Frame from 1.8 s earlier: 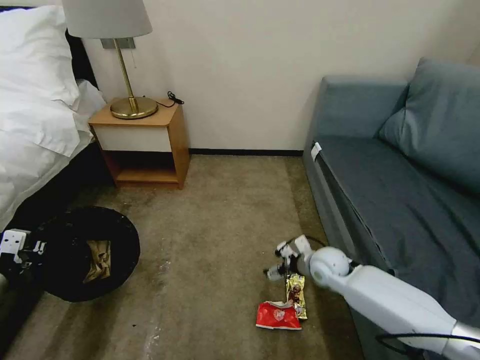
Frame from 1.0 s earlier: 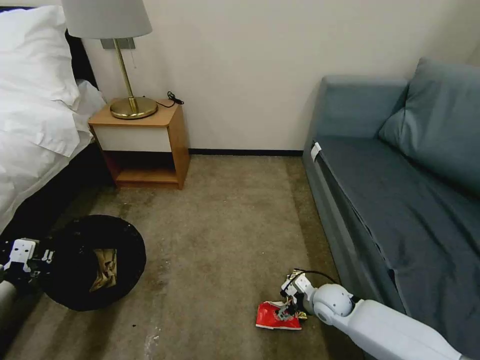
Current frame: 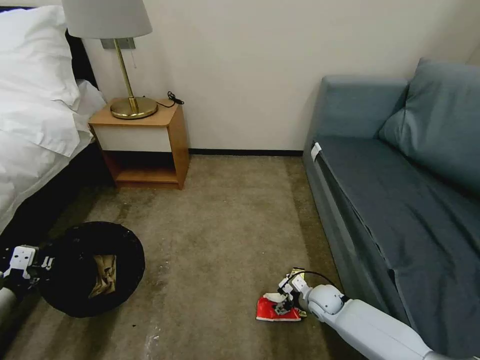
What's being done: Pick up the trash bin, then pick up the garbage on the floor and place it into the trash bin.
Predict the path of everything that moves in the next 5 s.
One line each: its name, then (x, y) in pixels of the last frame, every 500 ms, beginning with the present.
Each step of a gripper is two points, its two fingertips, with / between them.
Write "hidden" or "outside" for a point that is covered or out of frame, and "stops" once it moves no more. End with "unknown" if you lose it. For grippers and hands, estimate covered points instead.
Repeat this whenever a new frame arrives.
trash bin with black liner: (91, 269) (90, 267) (91, 265) (98, 264) (104, 267) (109, 269) (107, 272) stops
red snack bag: (278, 308) (279, 303) (272, 292) (246, 263) (185, 253) (124, 243) (121, 252) (118, 260) stops
crumpled brown paper: (103, 275) (102, 273) (103, 271) (110, 271) (116, 273) (121, 276) (119, 279) (116, 283) stops
robot's left gripper: (56, 248)/(57, 248) (54, 246)/(54, 246) (53, 245)/(54, 245) (64, 245)/(65, 246) (78, 248)/(79, 248) (76, 250)/(77, 250) (74, 252)/(74, 252) (72, 254)/(72, 254) (70, 261)/(71, 261) (69, 255)/(70, 255) (73, 257)/(74, 257)
robot's right gripper: (288, 289)/(272, 306) (283, 294)/(276, 302) (276, 288)/(276, 288) (258, 255)/(258, 255) (191, 237)/(191, 237) (132, 233)/(132, 233) (116, 244)/(113, 247) (142, 233)/(124, 248) (221, 227)/(200, 242) (271, 243)/(251, 254) (325, 263)/(304, 273)

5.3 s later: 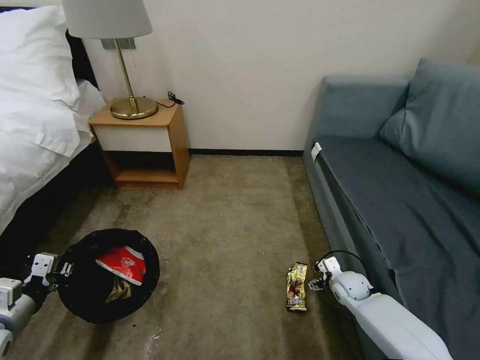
red snack bag: (123, 264) (123, 267) (124, 268) (123, 270) (120, 271) (121, 270) (122, 268) (123, 267) (125, 269) (127, 269) (131, 269)
gold snack wrapper: (296, 287) (296, 287) (296, 287) (295, 287) (294, 289) (292, 291) (290, 293) (288, 295) (288, 293) (292, 290) (293, 287)
robot's left gripper: (76, 254)/(77, 254) (80, 255)/(81, 256) (79, 257)/(80, 258) (79, 259)/(79, 259) (75, 259)/(76, 259) (75, 255)/(76, 255) (77, 254)/(78, 254) (78, 255)/(79, 255) (80, 256)/(81, 256) (83, 258)/(84, 258) (87, 256)/(87, 256)
robot's right gripper: (332, 273)/(310, 282) (328, 272)/(305, 280) (321, 264)/(300, 273) (312, 262)/(292, 271) (304, 266)/(285, 275) (299, 267)/(286, 274) (296, 273)/(294, 274) (297, 277)/(297, 277) (302, 277)/(302, 277) (311, 274)/(311, 274) (307, 265)/(307, 265)

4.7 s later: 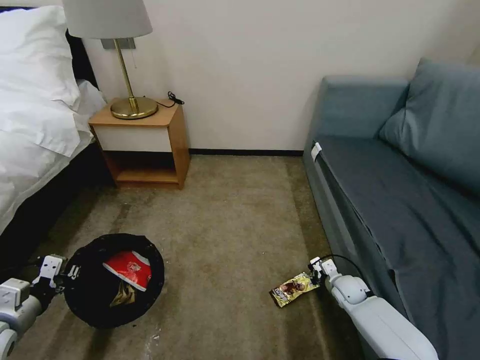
trash bin with black liner: (114, 281) (118, 280) (123, 279) (123, 280) (124, 283) stops
red snack bag: (129, 269) (133, 269) (137, 268) (137, 269) (138, 271) stops
gold snack wrapper: (294, 289) (292, 286) (289, 284) (289, 283) (289, 283) (289, 283) (289, 283) (289, 283) (289, 283) (289, 283) (285, 281)
crumpled brown paper: (123, 290) (127, 289) (131, 288) (131, 290) (132, 293) (131, 294) stops
robot's left gripper: (85, 257)/(85, 257) (89, 256)/(90, 256) (94, 255)/(95, 255) (95, 256)/(95, 256) (96, 258)/(96, 258) stops
robot's right gripper: (311, 271)/(311, 271) (302, 259)/(302, 259) (296, 249)/(296, 249) (306, 262)/(306, 262) (312, 270)/(302, 274) (316, 270)/(295, 278) (320, 270)/(298, 279) (316, 272)/(295, 280) (312, 274)/(290, 281) (308, 273)/(287, 280) (301, 273)/(281, 280)

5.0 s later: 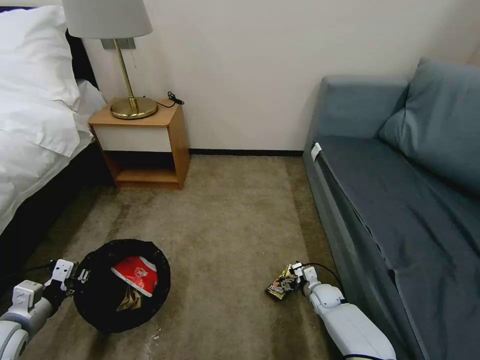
trash bin with black liner: (122, 286) (122, 285) (123, 284) (126, 282) (128, 282) (130, 280) (129, 278) (129, 279) (127, 281) (124, 277) (120, 259)
red snack bag: (137, 274) (137, 274) (137, 273) (140, 271) (142, 270) (144, 268) (143, 267) (141, 269) (136, 270) (133, 268) (131, 251)
gold snack wrapper: (285, 281) (284, 276) (284, 277) (283, 269) (262, 248) (205, 234) (152, 252) (133, 268) (147, 268) (146, 263) (140, 243)
crumpled brown paper: (130, 296) (131, 296) (131, 295) (134, 292) (136, 292) (138, 290) (137, 289) (137, 290) (136, 291) (137, 289) (143, 270)
robot's left gripper: (94, 261)/(95, 261) (95, 261)/(95, 261) (95, 260)/(96, 260) (97, 257)/(98, 258) (101, 257)/(102, 257) (102, 255)/(103, 255) (100, 255)/(101, 255) (100, 255)/(101, 256) (99, 257)/(100, 257) (93, 259)/(94, 259) (88, 252)/(88, 252)
robot's right gripper: (301, 273)/(281, 280) (293, 274)/(284, 278) (290, 275)/(290, 275) (290, 266)/(290, 266) (272, 243)/(272, 243) (220, 222)/(220, 222) (158, 239)/(158, 239) (132, 256)/(132, 256) (149, 255)/(140, 262) (156, 230)/(129, 243) (191, 187)/(163, 192)

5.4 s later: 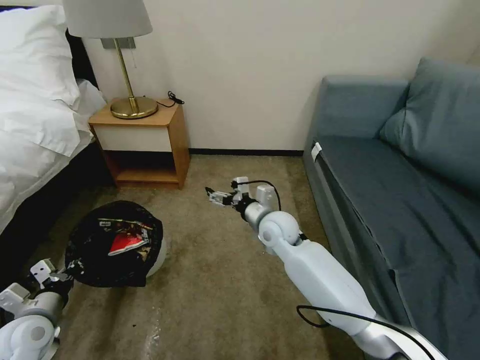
trash bin with black liner: (115, 245) (115, 261) (112, 273) stops
red snack bag: (128, 242) (124, 261) (119, 275) stops
gold snack wrapper: (127, 229) (127, 249) (124, 262) (120, 260) stops
robot's left gripper: (83, 255)/(84, 254) (81, 269)/(82, 269) (79, 288)/(83, 285) (71, 296)/(92, 280) (45, 278)/(84, 263) (84, 247)/(119, 253) (93, 249)/(128, 259) stops
robot's right gripper: (230, 186)/(205, 188) (242, 198)/(217, 200) (243, 206)/(218, 209) (244, 206)/(219, 208) (253, 210)/(229, 210) (306, 218)/(281, 215) (322, 220)/(296, 216) stops

